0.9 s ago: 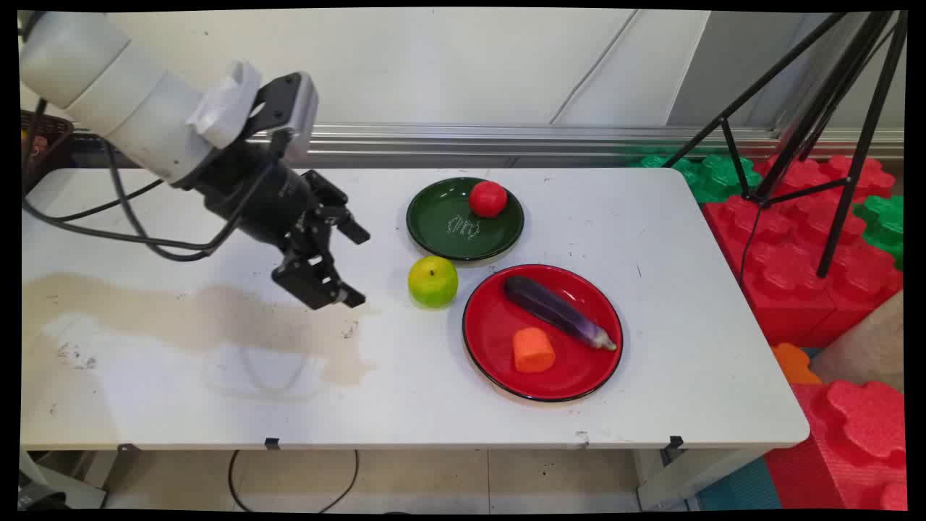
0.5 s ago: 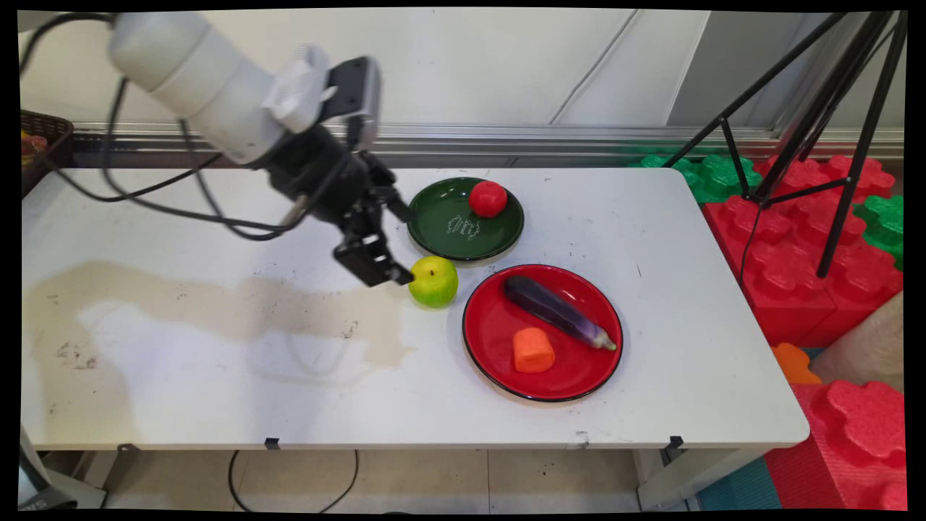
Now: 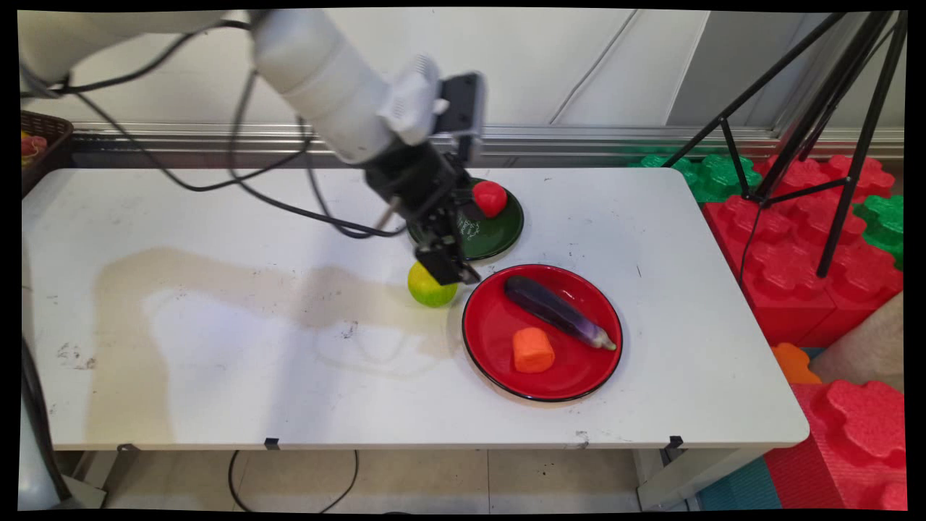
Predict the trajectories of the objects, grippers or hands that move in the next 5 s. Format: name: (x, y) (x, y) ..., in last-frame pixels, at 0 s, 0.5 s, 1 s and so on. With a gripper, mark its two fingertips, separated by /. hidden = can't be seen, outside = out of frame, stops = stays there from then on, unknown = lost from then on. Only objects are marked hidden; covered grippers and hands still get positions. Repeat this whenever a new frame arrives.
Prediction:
purple eggplant: (557, 311) (557, 311) (557, 311) (557, 311) (557, 311) (558, 311) (558, 296) (546, 265) (504, 233) (443, 232) (381, 231)
black robot gripper: (475, 281)/(479, 219) (507, 292)/(521, 235) (522, 307)/(543, 256) (525, 317)/(551, 269) (528, 320)/(553, 279) (530, 312)/(547, 285) (530, 294)/(545, 272) (515, 267)/(528, 243) (473, 239)/(484, 214) (415, 236)/(428, 213) (356, 234)/(372, 212)

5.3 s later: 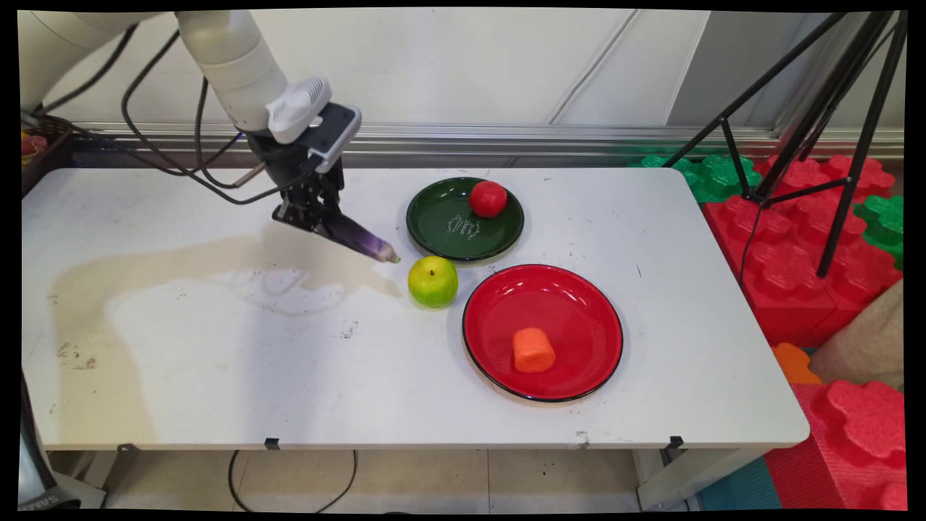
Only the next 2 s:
purple eggplant: (340, 230) (346, 246) (351, 259) stops
black robot gripper: (317, 232)/(334, 211) (324, 247)/(341, 228) (329, 259)/(347, 240) (326, 268)/(354, 243) (321, 275)/(362, 243)

